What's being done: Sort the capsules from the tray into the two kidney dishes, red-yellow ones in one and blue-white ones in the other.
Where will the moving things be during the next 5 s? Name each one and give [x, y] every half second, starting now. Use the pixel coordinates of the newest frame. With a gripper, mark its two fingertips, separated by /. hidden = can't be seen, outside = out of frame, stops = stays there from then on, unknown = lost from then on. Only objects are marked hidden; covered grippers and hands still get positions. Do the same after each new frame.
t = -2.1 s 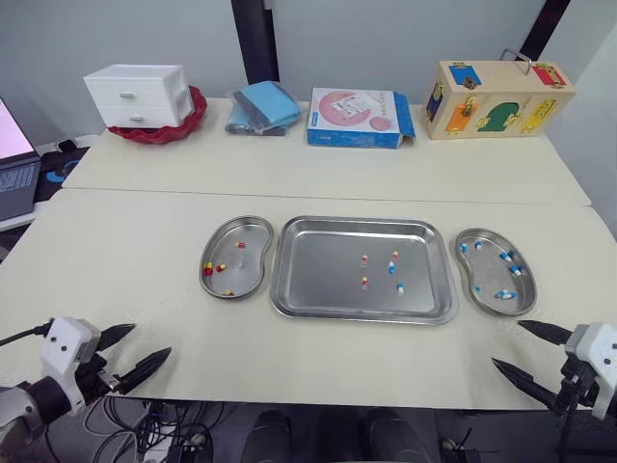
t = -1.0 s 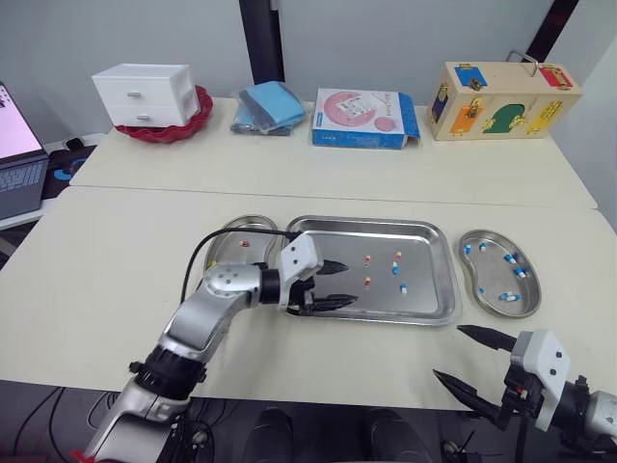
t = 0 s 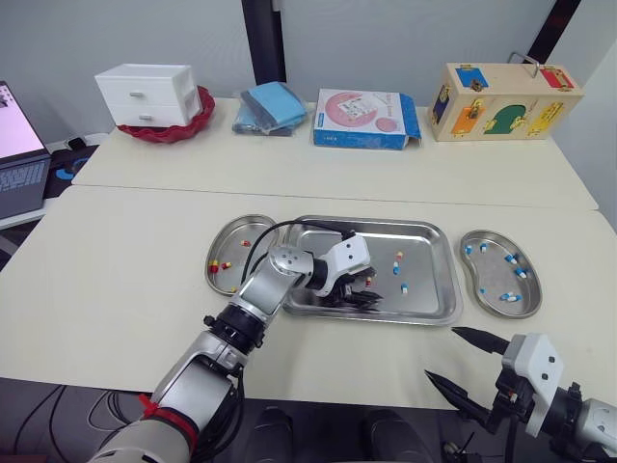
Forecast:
red-yellow capsule: [368, 282] [369, 282] [325, 267] [286, 258] [246, 249] [230, 246] stops
left gripper: [376, 272]/[383, 297] [378, 279]/[381, 287] [330, 261]/[333, 271] [286, 247]/[301, 261] [241, 232]/[269, 251] [224, 231]/[256, 250] [189, 270]/[223, 290] [183, 290]/[217, 313] [211, 282]/[242, 310] [239, 275]/[268, 308] [288, 256]/[319, 285]
right gripper: [451, 328]/[424, 370] [451, 329]/[425, 370] [427, 310]/[406, 359] [408, 305]/[388, 354] [389, 300]/[370, 349] [388, 299]/[369, 347] [464, 310]/[439, 353] [498, 315]/[469, 355] [479, 312]/[449, 351] [461, 310]/[429, 346] [451, 308]/[418, 343]

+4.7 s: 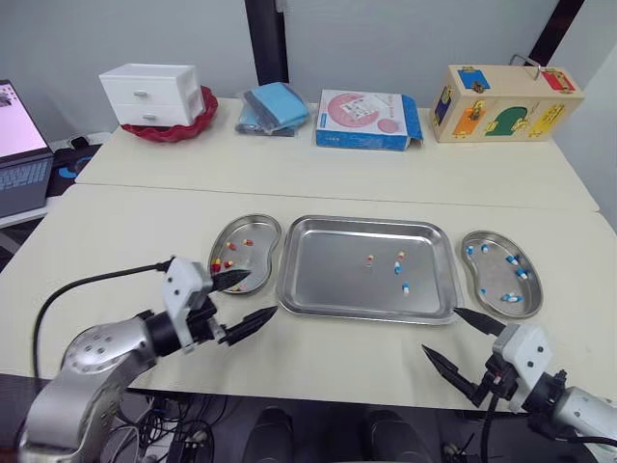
red-yellow capsule: [370, 258] hidden [368, 258] [369, 258] hidden hidden hidden [219, 240] hidden hidden [222, 268]
left gripper: [251, 272]/[278, 307] [313, 245]/[346, 271] [350, 247]/[380, 261] [363, 253]/[379, 260] [328, 248]/[336, 253] [262, 242]/[268, 245] [232, 241]/[238, 242] [221, 231]/[254, 244] [223, 229]/[257, 247] [194, 264]/[227, 285] [170, 293]/[203, 317]
right gripper: [453, 309]/[421, 344] [449, 308]/[415, 342] [444, 308]/[410, 340] [443, 306]/[408, 337] [421, 302]/[392, 339] [385, 296]/[366, 345] [373, 293]/[356, 342] [374, 294]/[356, 341] [376, 295]/[357, 342] [440, 304]/[416, 347] [499, 312]/[471, 351]

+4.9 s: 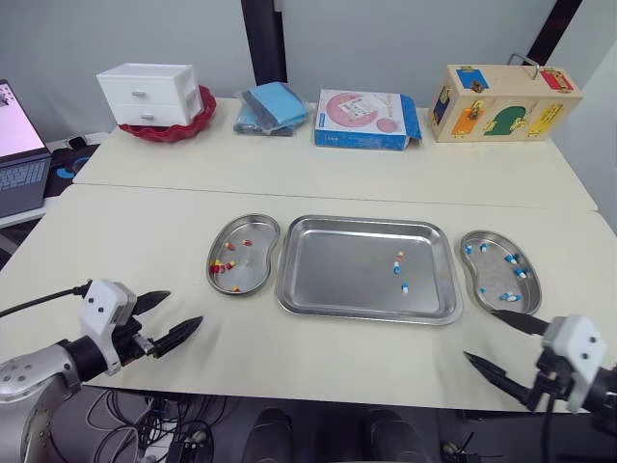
blue-white capsule: [405, 288] [405, 288] [405, 288] [405, 288] [405, 288] [404, 288] [404, 288] hidden [416, 278] hidden hidden
left gripper: [171, 292]/[203, 316] [165, 297]/[200, 320] [174, 301]/[206, 326] [239, 304]/[255, 348] [249, 304]/[264, 351] [258, 303]/[272, 354] [268, 303]/[280, 357] [271, 303]/[281, 358] [274, 298]/[285, 353] [278, 294]/[289, 349] [281, 290]/[294, 346]
right gripper: [491, 312]/[463, 351] [533, 315]/[506, 352] [563, 321]/[536, 357] [545, 337]/[518, 376] [498, 318]/[476, 352] [452, 299]/[434, 327] [406, 280]/[392, 303] [403, 286]/[398, 294] [416, 279]/[413, 284] [457, 274]/[448, 276] [503, 270]/[488, 270]

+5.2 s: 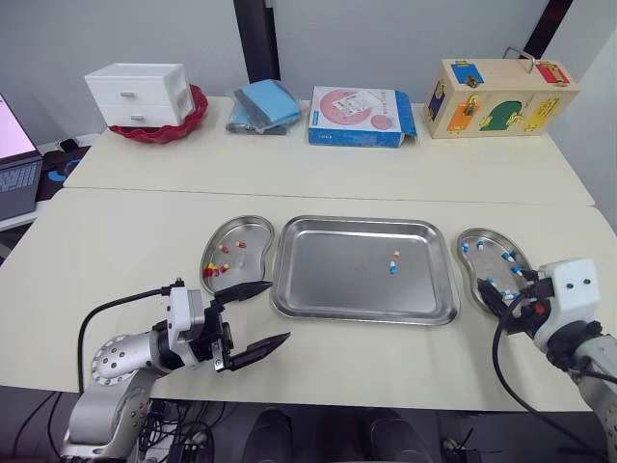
blue-white capsule: [392, 267] [394, 268] [394, 268] [394, 268] [394, 267] [393, 267] [393, 267] [426, 266] [481, 265] [515, 265] [517, 266]
left gripper: [273, 284]/[290, 334] [186, 326]/[213, 359] [170, 331]/[199, 362] [235, 307]/[257, 347] [265, 300]/[285, 343] [271, 299]/[290, 342] [275, 298]/[293, 342] [276, 294]/[294, 339] [276, 288]/[294, 336] [273, 284]/[292, 331] [232, 291]/[256, 330]
right gripper: [521, 271]/[477, 279] [497, 326]/[469, 358] [511, 334]/[483, 366] [516, 346]/[488, 379] [477, 315]/[447, 350] [441, 291]/[420, 317] [408, 272]/[399, 286] [428, 266]/[424, 273] [483, 268]/[479, 272] [528, 272]/[508, 274] [526, 282]/[487, 300]

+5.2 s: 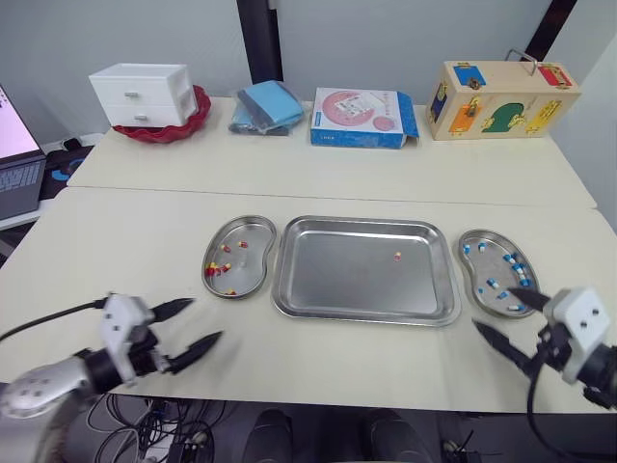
red-yellow capsule: [397, 256] [397, 256] [397, 256] [401, 256] [398, 256] hidden [399, 256] hidden hidden hidden [224, 254]
left gripper: [194, 300]/[223, 332] [146, 327]/[179, 354] [169, 311]/[199, 344] [229, 279]/[256, 315] [338, 239]/[369, 269] [385, 228]/[414, 249] [394, 251]/[418, 265] [375, 246]/[385, 254] [335, 238]/[340, 243] [244, 244]/[249, 246] [226, 233]/[250, 242]
right gripper: [507, 288]/[472, 320] [510, 325]/[483, 360] [489, 319]/[462, 357] [463, 313]/[434, 350] [461, 310]/[429, 343] [454, 314]/[420, 347] [453, 311]/[419, 343] [437, 309]/[407, 346] [411, 307]/[388, 351] [369, 302]/[353, 352] [369, 302]/[353, 352]

